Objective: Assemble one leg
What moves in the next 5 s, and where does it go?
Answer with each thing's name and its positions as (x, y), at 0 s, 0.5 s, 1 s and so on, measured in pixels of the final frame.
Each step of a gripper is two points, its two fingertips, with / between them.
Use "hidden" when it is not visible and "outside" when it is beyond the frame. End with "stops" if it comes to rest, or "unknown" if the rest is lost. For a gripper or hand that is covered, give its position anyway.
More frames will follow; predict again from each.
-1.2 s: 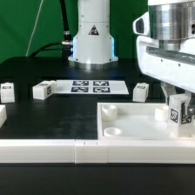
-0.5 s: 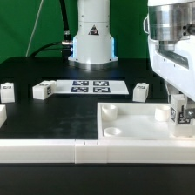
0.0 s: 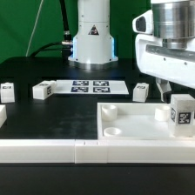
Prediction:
gripper: (171, 103)/outside (167, 107)/outside (164, 114)/outside (174, 113)/(192, 111) (170, 112)/(189, 113) (170, 110)/(186, 115) (174, 108)/(182, 115) (175, 106)/(183, 117) (169, 104)/(193, 118) (167, 106)/outside (165, 110)/outside

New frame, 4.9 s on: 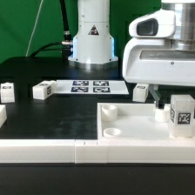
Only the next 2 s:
white table leg with tags: (182, 116) (182, 116) (180, 116) (171, 115) (166, 115)
white square tabletop: (144, 125) (144, 125) (142, 124) (135, 121) (132, 122)
gripper: (166, 108)/outside (170, 111)/outside (173, 111)/(192, 112) (163, 109)/(180, 112) (150, 106)/(181, 115)

